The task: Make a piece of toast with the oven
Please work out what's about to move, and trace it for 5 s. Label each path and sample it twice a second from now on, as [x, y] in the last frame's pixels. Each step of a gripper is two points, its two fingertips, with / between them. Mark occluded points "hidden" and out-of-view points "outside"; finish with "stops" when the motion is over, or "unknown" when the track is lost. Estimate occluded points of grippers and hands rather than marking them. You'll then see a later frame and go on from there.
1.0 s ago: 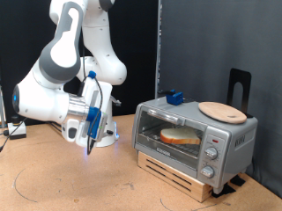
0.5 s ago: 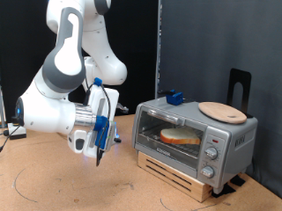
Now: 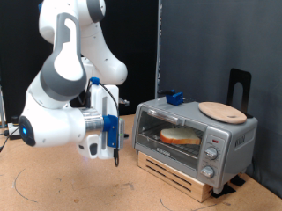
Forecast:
gripper: [126, 134]/[128, 107] [142, 157]/[146, 128] [154, 161]/[157, 131] [174, 173]/[176, 145] [178, 181]/[182, 154] [183, 183]/[187, 157] [191, 184]/[195, 158] [197, 183]/[201, 158] [200, 185]/[204, 159] [201, 186]/[206, 161] [206, 178]/[208, 166]

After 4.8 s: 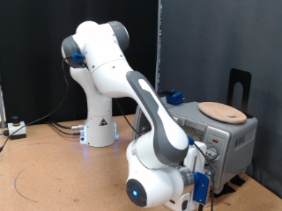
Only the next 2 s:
gripper: [204, 181]/[207, 164] [206, 175]/[207, 171] stops

